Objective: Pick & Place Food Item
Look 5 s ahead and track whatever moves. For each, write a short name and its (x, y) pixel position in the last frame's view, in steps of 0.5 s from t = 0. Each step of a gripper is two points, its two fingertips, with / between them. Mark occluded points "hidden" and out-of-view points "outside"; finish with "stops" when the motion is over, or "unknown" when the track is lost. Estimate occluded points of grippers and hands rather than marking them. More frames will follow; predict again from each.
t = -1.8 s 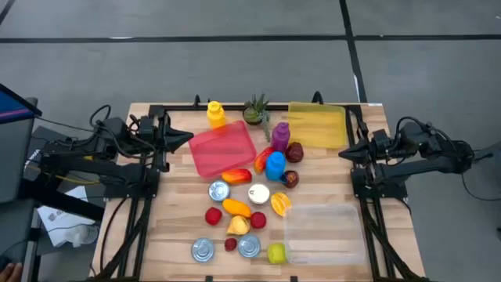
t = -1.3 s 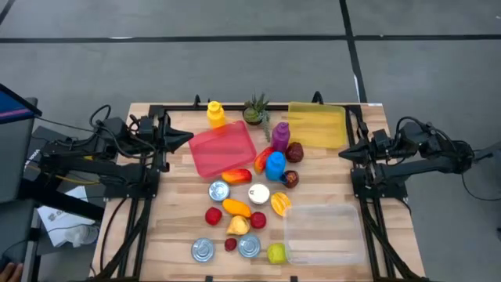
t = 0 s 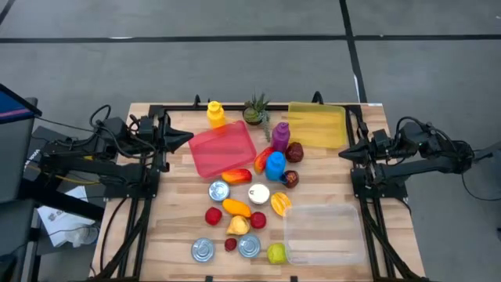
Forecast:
robot's left gripper: (195, 134)/(195, 134) (195, 133)/(195, 134) (195, 134)/(195, 134) (195, 134)/(195, 135) (203, 136)/(203, 137) (211, 136)/(214, 150) (209, 142)/(212, 155) stops
robot's right gripper: (337, 155)/(337, 155) (337, 155)/(337, 155) (338, 153)/(338, 153) (338, 153)/(338, 153) (325, 154)/(325, 153) (300, 160)/(304, 150) (288, 155)/(291, 144) (283, 148)/(286, 136) (284, 131)/(286, 120) (282, 124)/(285, 114) (283, 128)/(285, 118)

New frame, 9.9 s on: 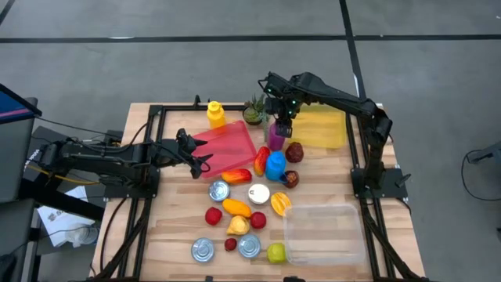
purple bottle: (276, 136) (276, 136) (277, 135) (280, 127) (284, 117) (288, 108) (297, 110) (299, 119) (296, 124) stops
robot's right gripper: (279, 126)/(280, 120) (279, 125)/(280, 121) (281, 125)/(281, 123) (280, 117)/(280, 115) (285, 108)/(285, 106) (293, 95)/(294, 94) (299, 98)/(300, 97) (297, 108)/(298, 106) (295, 113)/(296, 111) (295, 115)/(297, 111) (293, 116)/(297, 109)

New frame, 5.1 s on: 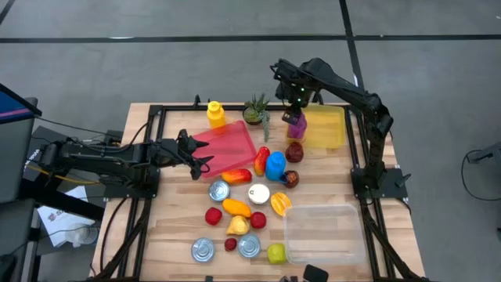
robot's left gripper: (209, 144)/(214, 155) (209, 135)/(214, 147) (209, 135)/(215, 147) (209, 139)/(214, 151) (208, 139)/(212, 151) (206, 139)/(210, 151) (213, 132)/(218, 143) (211, 105)/(218, 116) (206, 97)/(212, 108) (208, 95)/(212, 104) (210, 97)/(214, 107)
robot's right gripper: (290, 116)/(293, 108) (242, 121)/(242, 110) (201, 132)/(199, 117) (178, 150)/(177, 135) (187, 141)/(187, 125) (239, 145)/(242, 135) (281, 158)/(285, 149) (292, 166)/(295, 157) (292, 162)/(295, 153) stops

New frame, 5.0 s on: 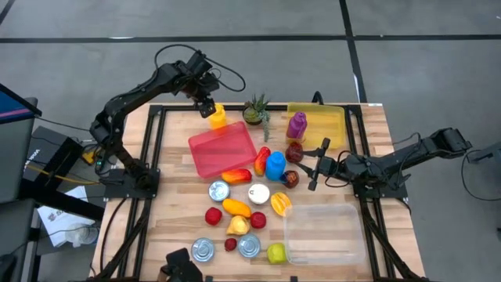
robot's left gripper: (210, 97)/(214, 107) (209, 91)/(214, 103) (213, 79)/(219, 88) (204, 100)/(209, 106) (202, 108)/(210, 118) (202, 108)/(210, 118) (206, 106)/(214, 116) (212, 103)/(219, 113) (213, 103)/(220, 111) (213, 101)/(219, 109) (209, 96)/(214, 104)

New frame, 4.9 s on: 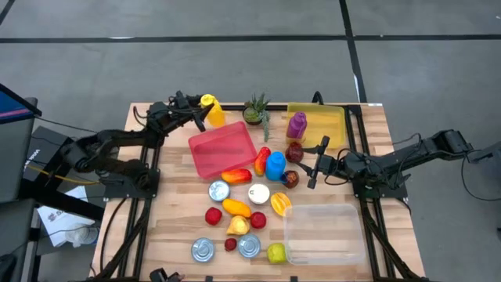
yellow bottle: (213, 110) (222, 112) (234, 117) (237, 119) (240, 121) (243, 124) (243, 124) (247, 125) (252, 126) stops
robot's left gripper: (208, 96)/(214, 104) (220, 97)/(225, 106) (236, 103)/(239, 113) (245, 109)/(248, 119) (246, 111)/(248, 121) (246, 110)/(248, 120) (246, 110)/(248, 120) (249, 111)/(251, 121) (257, 113)/(258, 123) stops
robot's right gripper: (292, 159)/(295, 149) (285, 145)/(289, 134) (269, 126)/(272, 116) (259, 113)/(261, 103) (249, 115)/(250, 105) (245, 113)/(245, 104) (244, 111)/(245, 101) (246, 118)/(247, 108) (254, 122)/(255, 113) (255, 121)/(255, 112) (254, 117)/(254, 111)

